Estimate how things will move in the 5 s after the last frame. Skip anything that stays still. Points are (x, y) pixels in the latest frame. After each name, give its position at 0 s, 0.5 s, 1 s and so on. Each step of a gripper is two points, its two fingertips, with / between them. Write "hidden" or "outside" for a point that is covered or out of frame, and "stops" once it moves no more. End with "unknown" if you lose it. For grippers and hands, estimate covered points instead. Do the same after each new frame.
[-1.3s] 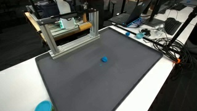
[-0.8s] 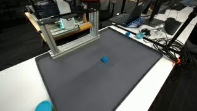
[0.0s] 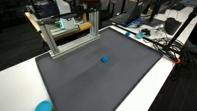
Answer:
gripper: outside (79, 5)/(91, 4) (79, 5)/(90, 4) (78, 6)/(89, 5) (78, 6)/(89, 5) (78, 7)/(89, 5) (78, 7)/(89, 5) (79, 7)/(89, 6) (80, 9)/(88, 8) (79, 9)/(87, 8) (80, 9)/(86, 8)

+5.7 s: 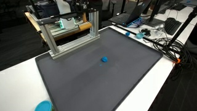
wooden roller with black grip: (85, 19) (85, 19) (85, 19) (85, 19) (85, 19) (86, 19) (97, 18) (106, 23) (107, 24) (104, 30) (109, 41)
gripper: (80, 9)/(86, 8) (80, 9)/(86, 8) (80, 9)/(86, 8) (78, 8)/(87, 7) (80, 8)/(86, 7) (81, 8)/(86, 7) (92, 5)/(97, 4) (104, 9)/(109, 9) (106, 11)/(111, 11) (101, 16)/(108, 15) (107, 30)/(114, 29)

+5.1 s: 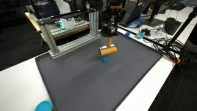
wooden roller with black grip: (109, 42) (108, 45) (107, 49) (106, 50) (106, 49) (106, 50) (105, 50) stops
gripper: (107, 31)/(114, 30) (107, 34)/(113, 33) (105, 40)/(111, 39) (104, 40)/(110, 40) (104, 40)/(110, 39) (104, 41)/(110, 40) (104, 41)/(110, 40) (104, 42)/(109, 41) (104, 42)/(109, 41) (104, 42)/(109, 41) (102, 43)/(108, 41)

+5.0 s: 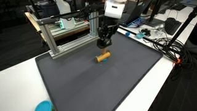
wooden roller with black grip: (104, 50) (103, 50) (102, 49) (98, 48) (100, 48) (104, 45) (111, 39) (110, 45) (109, 52) (107, 52) (106, 51)
blue play dough: (104, 59) (103, 58) (102, 57) (98, 53) (100, 55) (104, 54) (110, 49) (109, 54) (108, 60) (105, 60) (102, 60)
gripper: (102, 43)/(108, 41) (102, 43)/(107, 41) (101, 42)/(106, 40) (98, 42)/(103, 40) (100, 41)/(106, 39) (103, 38)/(109, 37) (112, 29)/(118, 28) (114, 36)/(120, 35) (109, 46)/(115, 44) (106, 47)/(112, 45) (103, 46)/(109, 46)

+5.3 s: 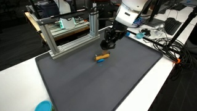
wooden roller with black grip: (105, 51) (108, 50) (105, 48) (105, 48) (100, 41) (98, 40) (100, 44) (100, 46) (101, 49) (102, 53) (102, 55)
gripper: (106, 45)/(112, 44) (110, 43)/(116, 42) (108, 33)/(114, 33) (108, 38)/(113, 37) (102, 27)/(105, 25) (102, 28)/(104, 25) (102, 34)/(101, 30) (103, 36)/(101, 31) (104, 40)/(102, 35) (105, 44)/(103, 40) (106, 48)/(104, 44)

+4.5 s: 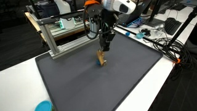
wooden roller with black grip: (102, 53) (102, 56) (102, 56) (102, 56) (100, 55) (95, 51) (96, 53) (98, 54) (99, 54) stops
gripper: (105, 45)/(103, 40) (106, 49)/(103, 44) (105, 49)/(103, 44) (104, 48)/(103, 43) (101, 46)/(100, 42) (95, 41)/(94, 37) (96, 44)/(95, 39) (98, 45)/(97, 41) (99, 44)/(98, 40) (99, 45)/(98, 41) (100, 46)/(98, 42)

